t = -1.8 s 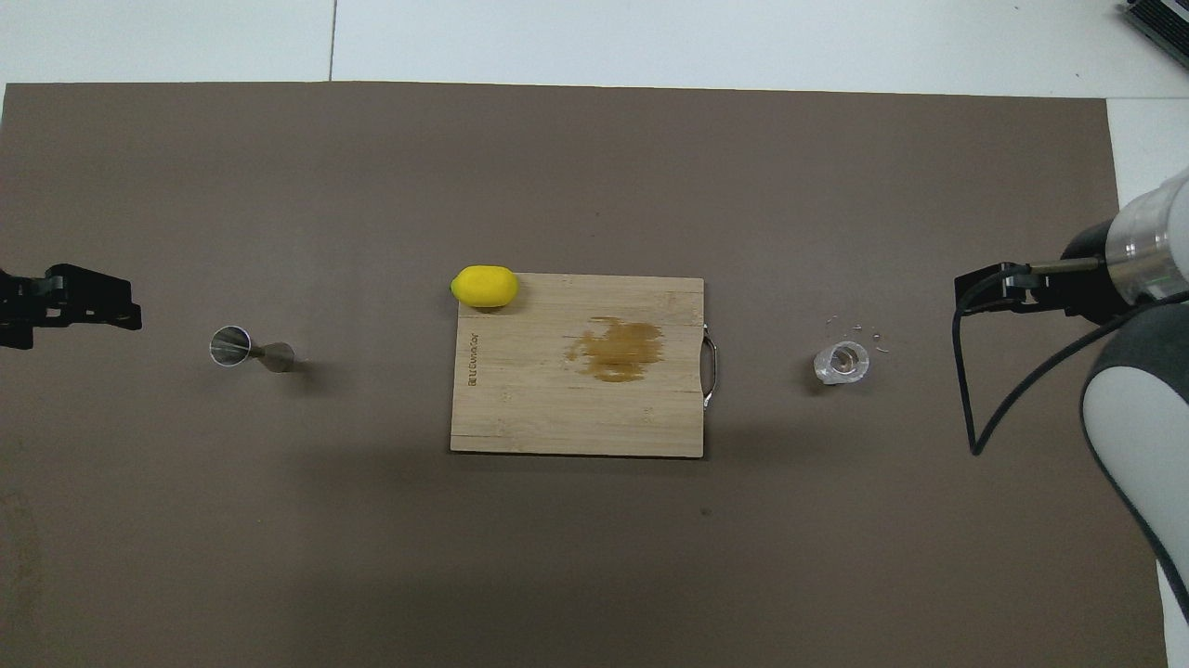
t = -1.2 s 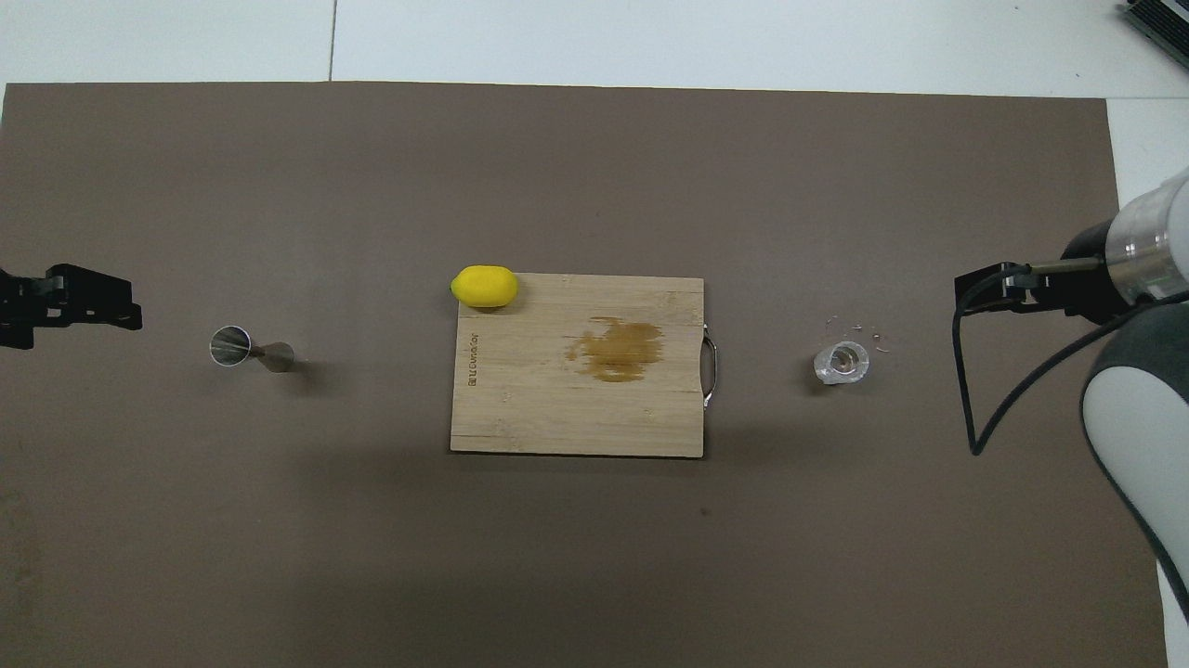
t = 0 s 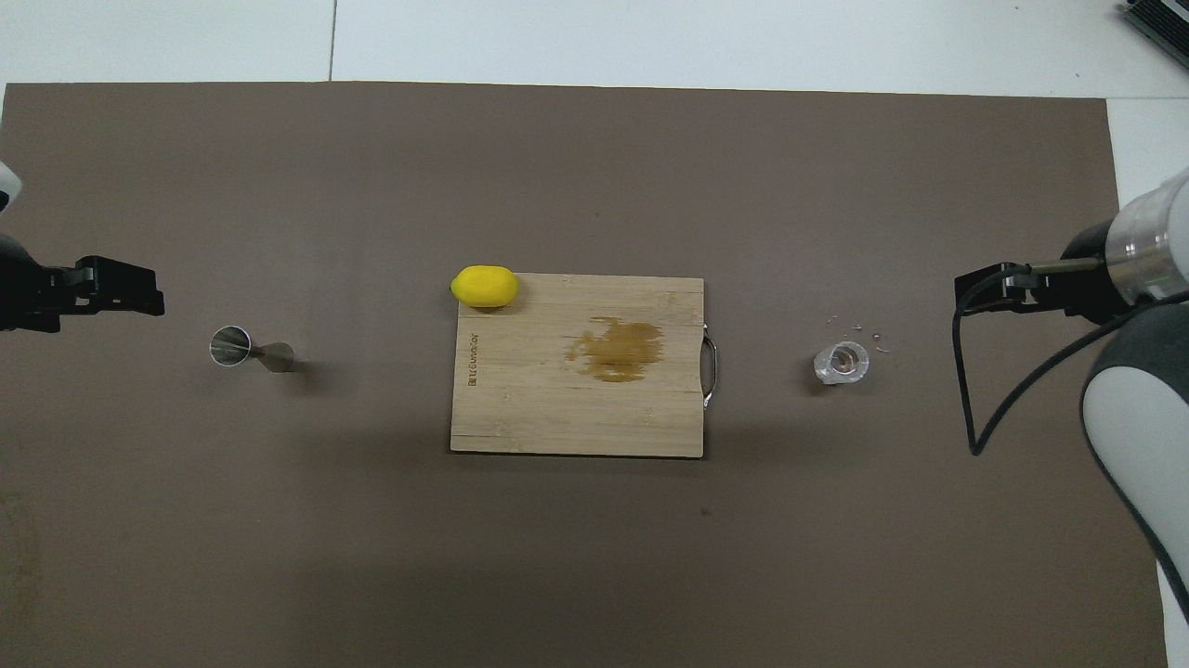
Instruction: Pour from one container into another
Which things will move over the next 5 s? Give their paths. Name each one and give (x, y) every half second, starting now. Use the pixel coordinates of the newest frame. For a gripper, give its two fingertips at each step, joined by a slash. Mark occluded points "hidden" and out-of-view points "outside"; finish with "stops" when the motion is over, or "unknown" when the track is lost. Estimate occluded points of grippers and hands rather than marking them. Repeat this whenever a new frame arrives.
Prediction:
robot's left gripper: (152, 303)/(53, 320) (179, 302)/(88, 318) (175, 306)/(85, 324) (183, 307)/(93, 323) (184, 300)/(97, 318) (157, 298)/(85, 299) (142, 314)/(87, 287) (162, 338)/(134, 298) (180, 360)/(175, 310) (169, 368)/(173, 307) (199, 373)/(202, 303)

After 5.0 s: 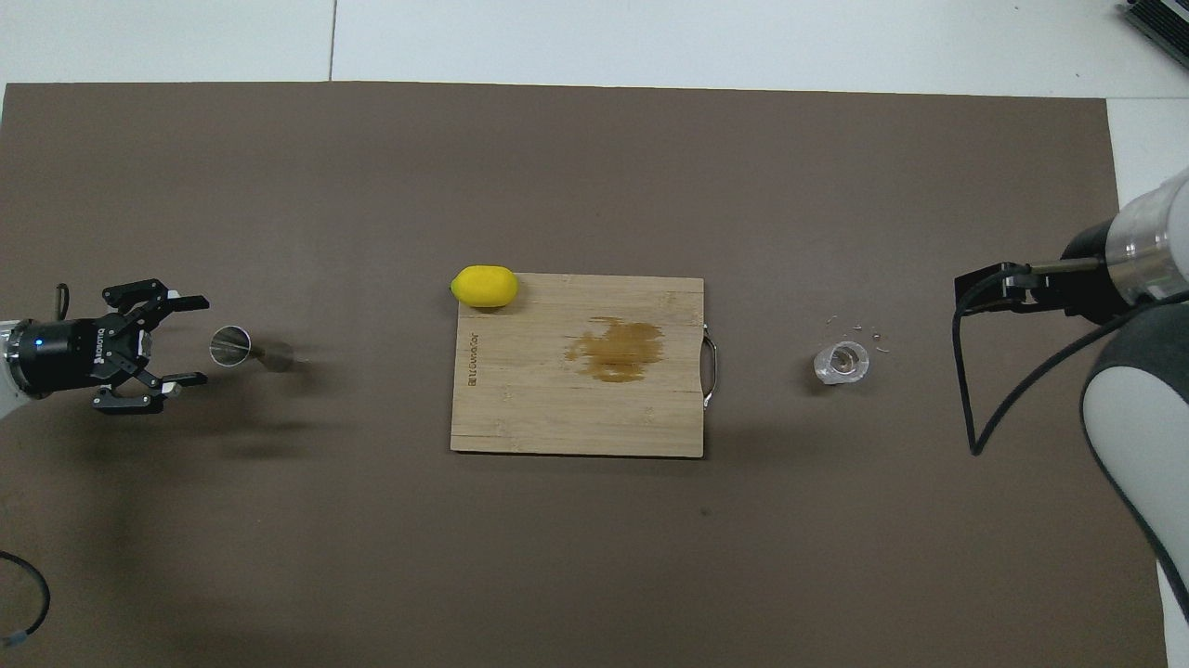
metal jigger: (251, 351) (251, 351) (251, 351) (251, 351) (251, 351) (251, 354) (249, 350) (249, 343) (271, 344) (327, 344) (390, 348)
robot's left gripper: (201, 374)/(203, 304) (229, 385)/(229, 314) (234, 388)/(235, 317) (229, 392)/(229, 323) (234, 387)/(234, 327) (238, 380)/(237, 333) (239, 370)/(237, 332) (237, 361)/(234, 324) (257, 361)/(257, 324) (316, 352)/(317, 314) (384, 363)/(387, 325)

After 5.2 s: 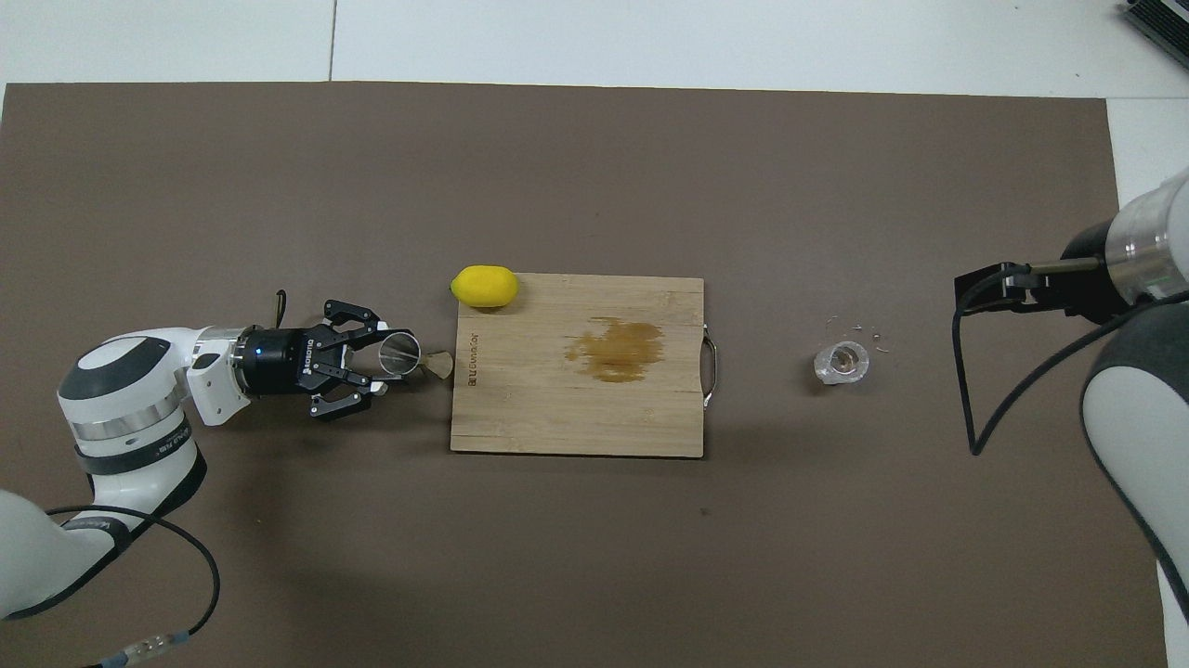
metal jigger: (412, 358) (463, 365) (537, 366) (595, 370) (610, 370) stops
robot's left gripper: (406, 374)/(409, 335) (466, 385)/(467, 346) (543, 383)/(540, 344) (610, 387)/(602, 349) (620, 386)/(610, 349) (622, 388)/(611, 350) (621, 389)/(610, 352) (614, 404)/(595, 339) (595, 397)/(574, 331) (544, 394)/(525, 329) (462, 400)/(450, 333)
robot's right gripper: (1066, 303)/(965, 304) (1066, 303)/(965, 304) (1066, 303)/(965, 304) (1066, 303)/(965, 304) (1066, 303)/(965, 304) (1066, 303)/(965, 304) (1066, 303)/(965, 304) (1101, 305)/(1000, 300) (1098, 302)/(998, 295) (1030, 305)/(953, 255) (963, 333)/(932, 257)

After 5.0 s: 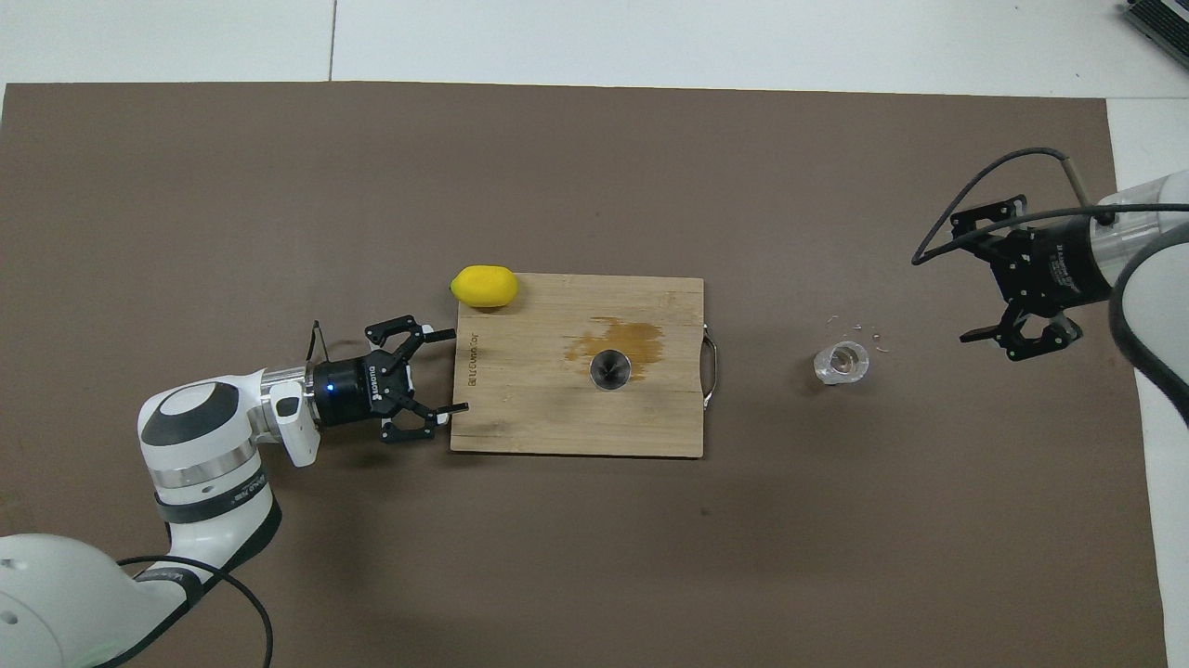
small clear glass: (842, 364) (842, 364) (842, 364) (842, 364) (842, 364) (842, 364) (841, 361) (831, 331) (756, 309) (695, 320) (652, 342)
robot's left gripper: (466, 400)/(453, 333) (367, 423)/(361, 354) (282, 425)/(285, 354) (216, 410)/(230, 338) (142, 411)/(163, 331) (152, 408)/(181, 323) (186, 416)/(202, 323) (189, 416)/(178, 324) (186, 405)/(137, 333) (164, 373)/(82, 344) (169, 372)/(85, 345)
robot's right gripper: (963, 333)/(931, 257) (935, 362)/(915, 292) (878, 379)/(862, 317) (865, 396)/(846, 335) (856, 403)/(838, 342) (843, 397)/(828, 347) (839, 382)/(829, 348) (826, 350)/(820, 313) (751, 330)/(749, 290) (693, 341)/(690, 300) (659, 363)/(654, 323)

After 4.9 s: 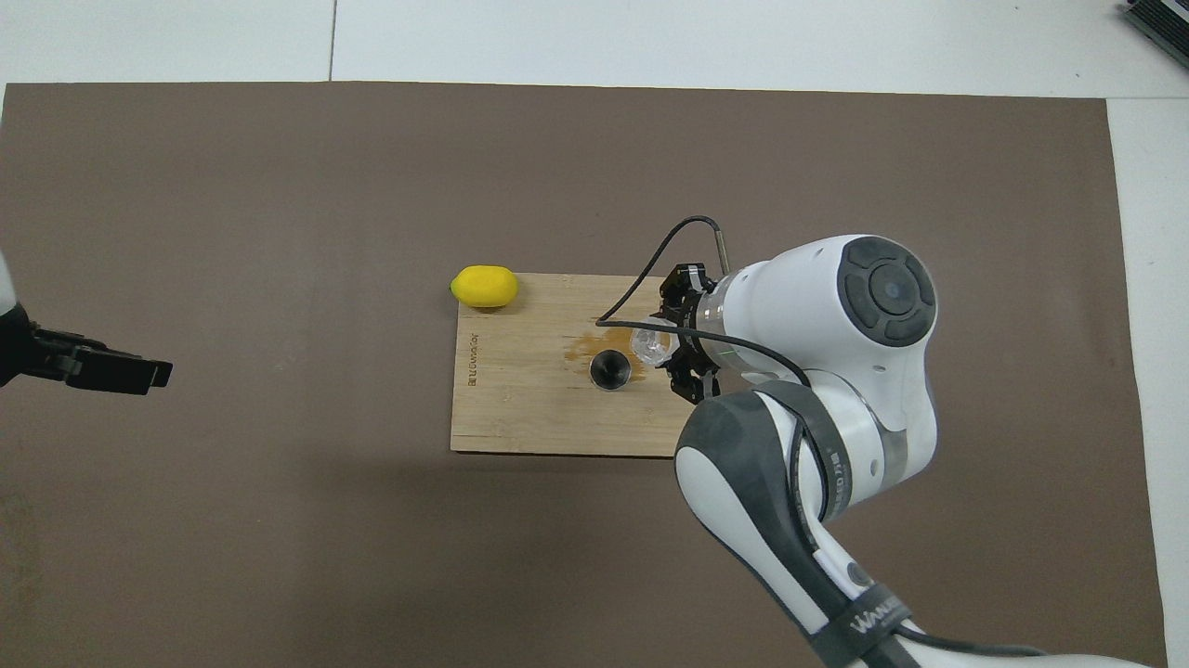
small clear glass: (654, 341) (643, 347) (641, 349) hidden (644, 339) (671, 327) (756, 335) (839, 343) (864, 347) stops
robot's left gripper: (160, 371)/(75, 346) (174, 372)/(88, 349) (149, 362)/(55, 343) (159, 339)/(64, 324) (183, 310)/(95, 304) (179, 301)/(89, 307) (148, 314)/(51, 320) stops
robot's right gripper: (663, 360)/(658, 320) (657, 367)/(648, 328) (662, 362)/(649, 324) (652, 368)/(636, 331) (656, 357)/(646, 318) (675, 346)/(671, 307) (762, 353)/(761, 317) (831, 361)/(829, 327) (856, 364)/(855, 330) (892, 365)/(894, 301) (907, 367)/(885, 300)

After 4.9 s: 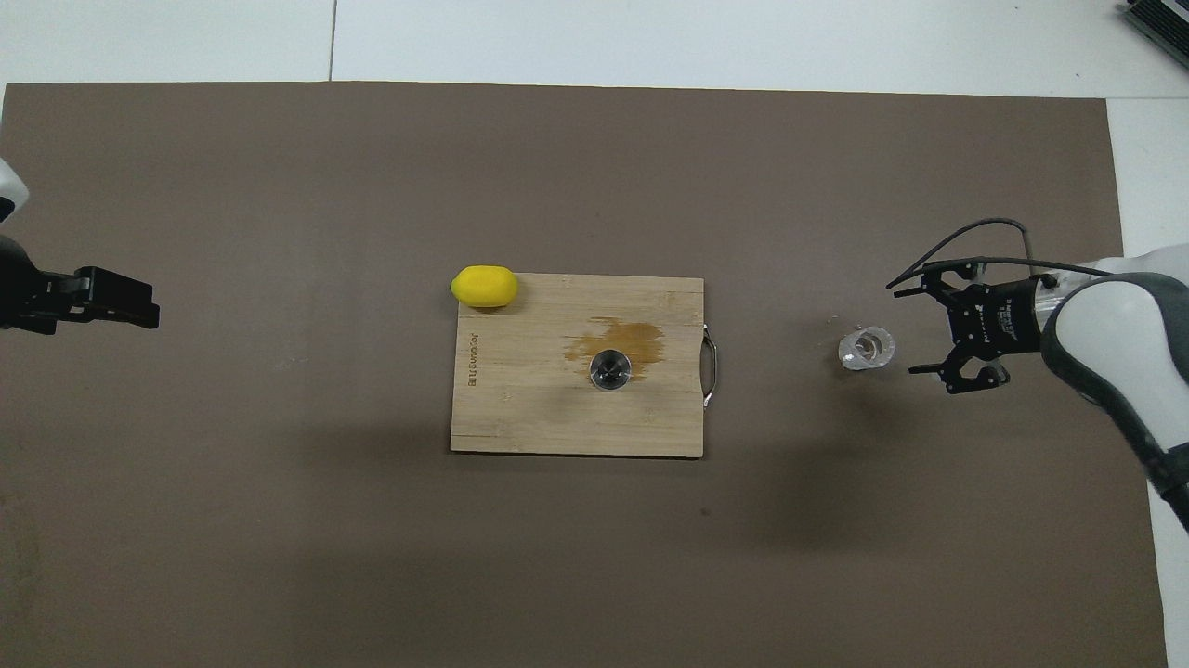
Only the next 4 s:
robot's right gripper: (911, 366)/(896, 298) (898, 359)/(835, 325) (962, 319)/(879, 300) (1026, 309)/(930, 289) (1029, 341)/(932, 331) (1035, 334)/(937, 326) (1047, 327)/(948, 320) (1046, 331)/(947, 324) unknown

